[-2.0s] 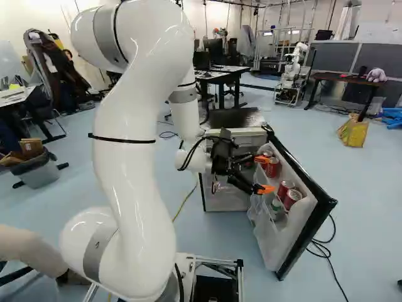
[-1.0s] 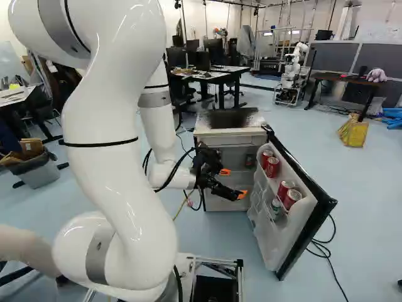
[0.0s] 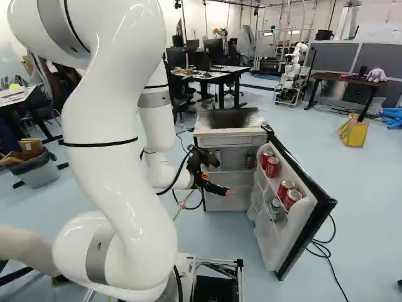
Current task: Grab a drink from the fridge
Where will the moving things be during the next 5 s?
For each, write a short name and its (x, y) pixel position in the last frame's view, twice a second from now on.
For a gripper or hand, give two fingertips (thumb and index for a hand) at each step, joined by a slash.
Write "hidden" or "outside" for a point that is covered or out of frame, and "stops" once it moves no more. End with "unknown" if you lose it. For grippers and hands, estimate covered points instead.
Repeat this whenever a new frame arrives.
human hand on the left: outside outside outside outside outside (26, 247)/(36, 257) (28, 245)/(39, 254) (32, 241)/(44, 250) (26, 243)/(39, 251) (2, 250)/(14, 259) outside
human hand on the right: outside outside outside outside outside (29, 238)/(45, 244) (31, 236)/(48, 241) (35, 233)/(51, 238) (27, 236)/(45, 238) (3, 244)/(23, 246) (1, 238)/(13, 246)
robot's right gripper: (210, 178)/(230, 192) (214, 180)/(232, 195) (220, 180)/(236, 198) (225, 181)/(239, 201) (229, 180)/(241, 200) (229, 178)/(241, 198) (231, 174)/(242, 194) (234, 170)/(246, 189) (239, 166)/(249, 186) (244, 164)/(254, 184) (246, 163)/(257, 183)

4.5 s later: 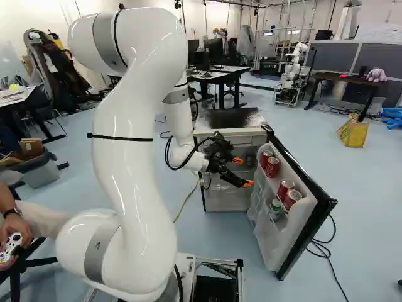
human hand on the right: (3, 244)/(23, 246) (1, 238)/(13, 246) stops
robot's right gripper: (244, 164)/(254, 184) (246, 163)/(257, 183) (248, 165)/(257, 182) (249, 165)/(257, 181) (249, 166)/(257, 181) (250, 167)/(257, 179) (252, 166)/(258, 179) (253, 165)/(260, 178) (257, 163)/(264, 175) (263, 162)/(271, 174) (267, 163)/(276, 175)

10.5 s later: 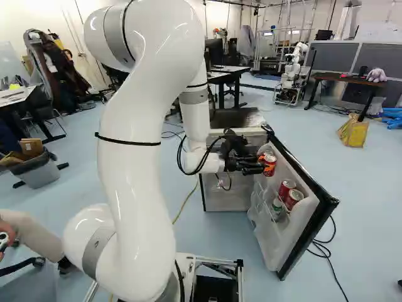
red soda can: (269, 166) (261, 166) (253, 166) (246, 164) (238, 160) (229, 154) (219, 147) (211, 144) (208, 144) (212, 138) (220, 129)
robot's right gripper: (268, 162)/(273, 168) (262, 163)/(267, 168) (254, 162)/(260, 168) (243, 162)/(250, 167) (236, 157)/(242, 161) (227, 150)/(235, 154) (217, 143)/(224, 146) (210, 141)/(217, 142) (206, 141)/(214, 142) (211, 135)/(219, 136) (219, 125)/(227, 126)

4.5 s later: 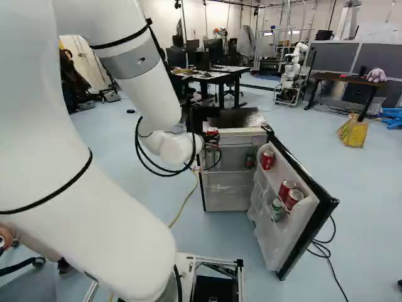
red soda can: (212, 138) (220, 129) (226, 122) (228, 119) (228, 117) (228, 118) (228, 118) (228, 118) (228, 118) (228, 118) hidden
robot's right gripper: (211, 135)/(219, 136) (219, 125)/(227, 126) (225, 119)/(233, 120) (226, 115)/(233, 116) (226, 115)/(233, 115) (226, 116)/(233, 116) (222, 116)/(236, 117) (215, 119)/(239, 121) (215, 122)/(240, 125) (223, 121)/(250, 125) (235, 125)/(262, 132)

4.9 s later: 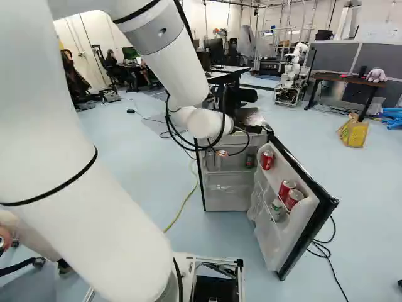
robot's right gripper: (233, 124)/(260, 130) (244, 128)/(271, 140) (254, 131)/(281, 146) (267, 132)/(294, 149) (280, 134)/(309, 152) (295, 137)/(326, 157) (308, 146)/(339, 169) (307, 154)/(336, 177) (304, 154)/(332, 176) (304, 151)/(331, 172) (309, 150)/(335, 170)

